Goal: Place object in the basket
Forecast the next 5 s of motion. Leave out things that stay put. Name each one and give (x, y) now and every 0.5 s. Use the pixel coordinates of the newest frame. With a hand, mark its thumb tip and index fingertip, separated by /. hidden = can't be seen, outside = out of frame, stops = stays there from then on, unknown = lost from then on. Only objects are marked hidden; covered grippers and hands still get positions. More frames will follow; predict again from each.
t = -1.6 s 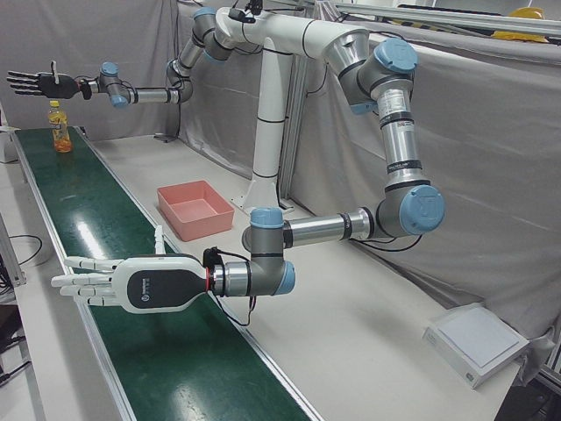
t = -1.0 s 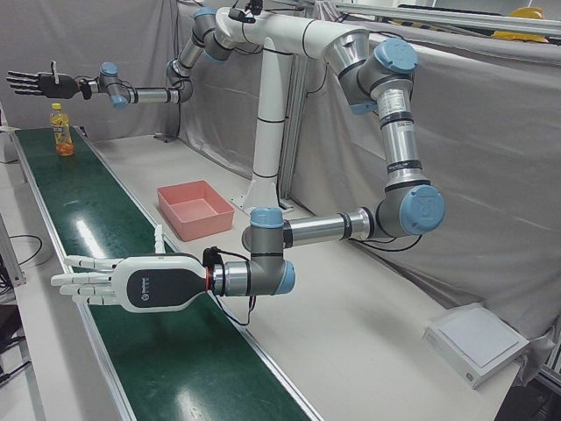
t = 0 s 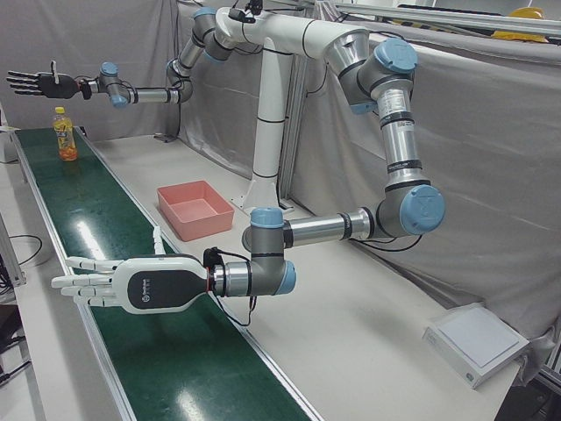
yellow-capped tea bottle: (65, 136) (67, 138) (68, 140) (71, 143) (72, 146) (74, 149) (77, 151) (79, 154) (81, 157) (83, 161) (85, 164)

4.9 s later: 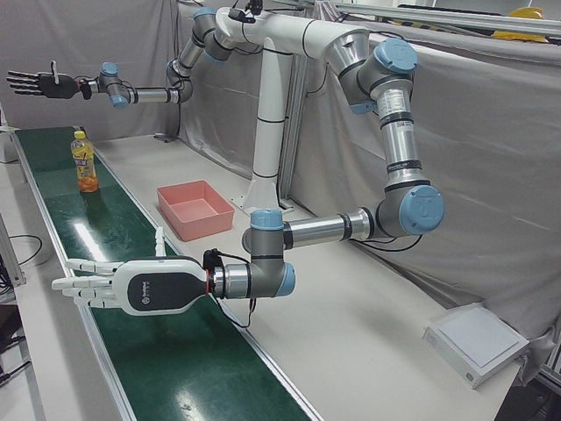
yellow-capped tea bottle: (85, 163) (87, 167) (89, 170) (92, 174) (94, 178) (97, 181) (100, 185) (103, 189) (106, 193) (109, 198) (110, 202)
right robot hand (white): (160, 228)/(66, 262) (160, 228)/(66, 263) (160, 228)/(66, 263) (159, 228)/(65, 262) (157, 225)/(62, 259) (155, 223)/(60, 256) (148, 215)/(57, 245) (141, 208)/(54, 234) (136, 200)/(53, 222) (134, 192)/(55, 210) (134, 184)/(59, 200)

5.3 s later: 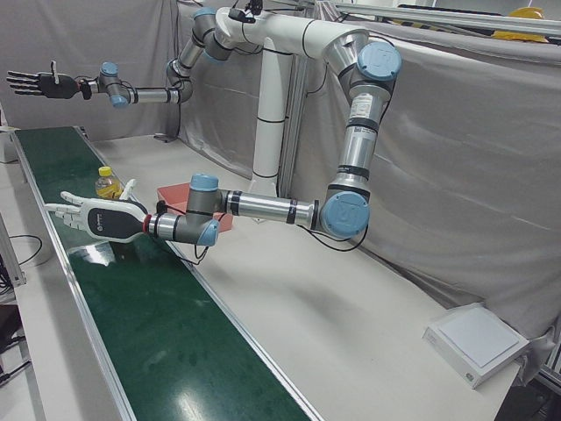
yellow-capped tea bottle: (111, 204) (111, 200) (115, 179) (125, 159) (140, 147) (160, 145) (175, 155) (183, 177) (191, 199) (193, 208) (192, 211)
right robot hand (white): (134, 180)/(61, 194) (124, 185)/(91, 192) (127, 168)/(105, 172) (137, 151)/(118, 153) (150, 139)/(133, 141) (169, 138)/(154, 139) (184, 140)/(165, 139) (194, 144)/(162, 143) (205, 149)/(160, 146) (208, 147)/(160, 144) (208, 143)/(160, 139)

